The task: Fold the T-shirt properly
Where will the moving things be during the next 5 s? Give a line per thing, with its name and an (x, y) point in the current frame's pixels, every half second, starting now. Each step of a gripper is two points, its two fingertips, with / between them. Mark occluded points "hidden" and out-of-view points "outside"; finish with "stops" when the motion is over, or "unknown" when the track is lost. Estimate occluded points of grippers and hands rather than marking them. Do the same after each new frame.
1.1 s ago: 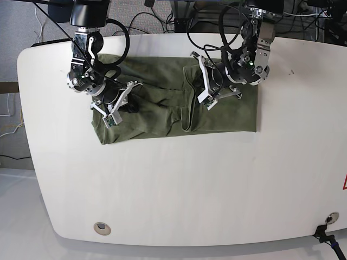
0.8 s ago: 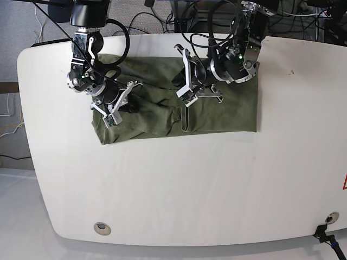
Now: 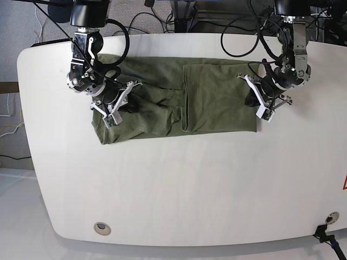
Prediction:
olive green T-shirt: (175, 97) (171, 93) (171, 93) (171, 93) (174, 93) (194, 94) (214, 96) (226, 94) (227, 91) (221, 94) (212, 98)
robot's left gripper: (248, 108)/(248, 108) (248, 106)/(247, 106) (248, 104)/(248, 104) (248, 104)/(248, 104) (248, 103)/(248, 103) (248, 103)/(248, 103) (248, 103)/(247, 103) (258, 110)/(258, 110) (277, 111)/(277, 111) (244, 82)/(244, 82) (233, 107)/(233, 106)
robot's right gripper: (134, 109)/(134, 109) (136, 124)/(115, 132) (93, 98)/(72, 91) (127, 104)/(106, 100) (124, 100)/(122, 100) (184, 111)/(182, 112) (231, 105)/(228, 107) (257, 108)/(239, 126) (223, 127)/(210, 136) (219, 135)/(218, 135) (187, 118)/(187, 118)

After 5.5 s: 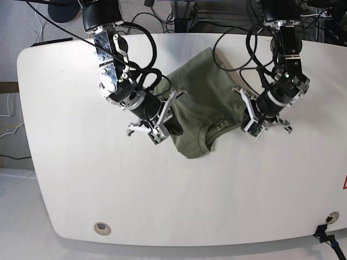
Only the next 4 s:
robot's left gripper: (243, 132)/(243, 132) (220, 93)/(220, 93) (234, 112)/(234, 112) (248, 126)/(248, 126) (246, 64)/(246, 64) (259, 13)/(259, 13) outside (234, 5)/(234, 5) (238, 16)/(238, 16)
robot's right gripper: (180, 133)/(180, 134) (180, 133)/(180, 134) (171, 117)/(171, 117) (137, 133)/(137, 134) (115, 76)/(114, 76) (115, 5)/(115, 5) outside (129, 7)/(129, 7) (135, 27)/(135, 27)

